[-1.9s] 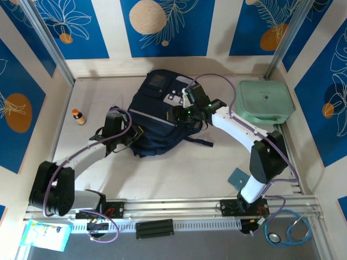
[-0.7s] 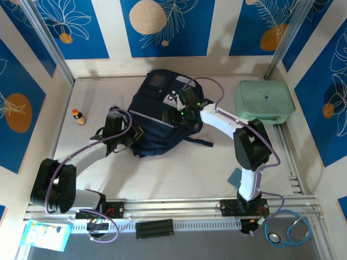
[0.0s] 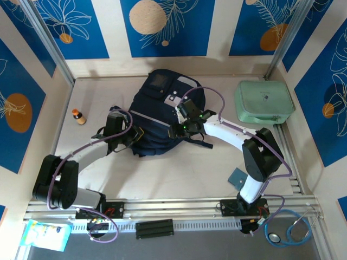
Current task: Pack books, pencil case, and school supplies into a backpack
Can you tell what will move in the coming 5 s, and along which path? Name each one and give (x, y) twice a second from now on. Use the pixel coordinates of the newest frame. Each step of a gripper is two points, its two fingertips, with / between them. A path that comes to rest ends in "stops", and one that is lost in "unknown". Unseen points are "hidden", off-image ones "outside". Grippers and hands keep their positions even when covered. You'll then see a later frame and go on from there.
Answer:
navy blue backpack: (166, 112) (166, 112) (166, 112) (166, 112) (166, 112) (166, 112) (166, 112) (169, 113) (172, 114) stops
left gripper: (143, 134)/(140, 137) (143, 134)/(140, 137) (143, 134)/(140, 137) (144, 130)/(136, 141) (152, 131)/(146, 143) (168, 137)/(161, 148) (172, 138)/(165, 149) (178, 135)/(171, 146) (186, 130)/(179, 143) (190, 128)/(183, 141) (182, 134)/(176, 144)
right gripper: (170, 136)/(169, 133) (172, 142)/(170, 139) (169, 149)/(166, 147) (164, 147)/(162, 140) (172, 134)/(172, 125) (186, 134)/(185, 123) (189, 136)/(188, 124) (190, 135)/(189, 125) (192, 134)/(189, 126) (191, 132)/(190, 128) (191, 130)/(191, 127)

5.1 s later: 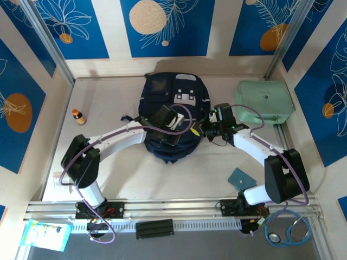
navy blue backpack: (174, 115) (176, 115) (179, 115) (181, 115) stops
left gripper: (181, 135)/(174, 145) (166, 136)/(161, 144) (168, 137)/(163, 144) (174, 138)/(169, 145) (172, 138)/(167, 145) (166, 134)/(162, 140) (163, 127)/(160, 133) (150, 120)/(148, 129) (150, 117)/(149, 127) (153, 118)/(151, 128) (153, 118)/(152, 129)
right gripper: (191, 129)/(191, 127) (196, 127)/(197, 125) (198, 131)/(197, 125) (196, 134)/(193, 126) (195, 131)/(193, 126) (195, 129)/(194, 125) (192, 127)/(192, 123) (199, 136)/(194, 130) (227, 166)/(219, 158) (232, 173)/(224, 162) (234, 177)/(226, 166)

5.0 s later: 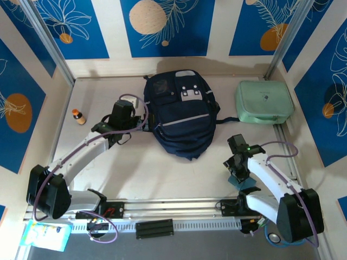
teal wallet: (242, 180) (233, 168) (230, 163) (227, 163) (218, 165) (212, 165) (213, 164) (213, 162) (215, 154) (211, 134) (199, 121)
left gripper: (153, 118)/(152, 129) (152, 118)/(151, 128) (153, 118)/(152, 128) (155, 118)/(153, 129) (162, 121)/(160, 131) (174, 125)/(171, 135) (186, 129)/(184, 139) (194, 132)/(192, 141) (193, 130)/(191, 139) (193, 125)/(192, 132) (195, 120)/(195, 125)
right gripper: (234, 177)/(226, 166) (226, 164)/(217, 154) (233, 153)/(222, 143) (237, 158)/(224, 146) (227, 170)/(214, 157) (220, 173)/(209, 161) (221, 172)/(212, 162) (220, 170)/(214, 162) (220, 158)/(218, 154) (216, 138)/(216, 135) (205, 125)/(206, 123)

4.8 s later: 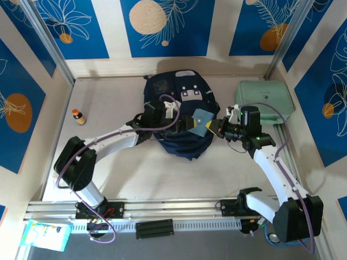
teal wallet: (201, 122) (196, 119) (196, 118) (202, 120) (223, 123) (216, 126) (208, 129) (201, 131) (194, 123) (186, 116) hidden
left gripper: (196, 121)/(195, 127) (194, 120)/(194, 122) (193, 119)/(193, 122) (193, 122)/(191, 129) (198, 133)/(190, 142) (195, 129)/(188, 136) (191, 125)/(187, 129) (187, 121)/(185, 123) (185, 117)/(182, 119) (182, 112)/(180, 114) (188, 115)/(185, 120)
right gripper: (206, 127)/(207, 125) (203, 122)/(203, 120) (203, 125)/(197, 117) (205, 122)/(206, 119) (224, 126)/(226, 123) (218, 128)/(219, 125) (211, 130)/(212, 127) (204, 132)/(205, 129) (198, 125)/(199, 123) (192, 118)/(193, 116) (205, 121)/(204, 117)

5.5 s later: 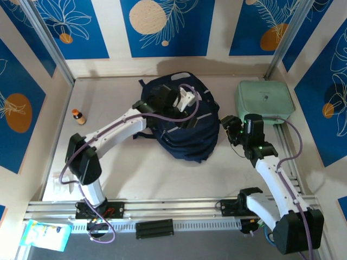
navy blue backpack: (182, 115) (182, 115) (182, 115) (181, 115) (166, 112) stops
left gripper: (197, 120)/(191, 128) (177, 116)/(173, 126) (167, 113)/(164, 124) (164, 114)/(161, 125) (157, 117)/(152, 128) (160, 114)/(153, 126) (163, 115)/(154, 126) (164, 116)/(155, 126) stops
right gripper: (223, 127)/(221, 121) (219, 133)/(213, 125) (210, 138)/(201, 128) (203, 134)/(194, 125) (195, 120)/(186, 113) (192, 119)/(187, 113) (177, 134)/(173, 127) (169, 139)/(166, 133) (169, 136)/(166, 132) (169, 136)/(168, 133) (177, 138)/(176, 136)

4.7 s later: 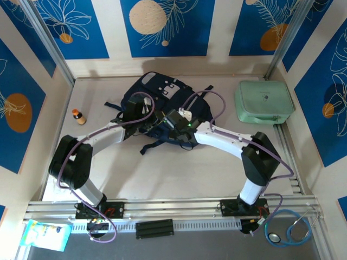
navy blue backpack: (167, 109) (169, 110) (161, 112) (153, 113) (151, 114) (154, 115) (159, 118) (161, 118) (163, 118) stops
left gripper: (164, 116)/(156, 126) (165, 119)/(156, 127) (150, 117)/(142, 127) (138, 122)/(132, 133) (134, 127)/(129, 137) (134, 128)/(129, 136) (134, 128)/(129, 134) (134, 125)/(127, 136) (136, 125)/(127, 138) (137, 129)/(133, 136) (140, 130)/(137, 134)
right gripper: (170, 136)/(169, 134) (181, 139)/(180, 137) (170, 142)/(169, 137) (152, 143)/(150, 137) (146, 145)/(143, 138) (155, 147)/(152, 140) (167, 150)/(165, 143) (163, 151)/(160, 144) (158, 151)/(154, 144) (162, 150)/(159, 145) (173, 141)/(172, 137)

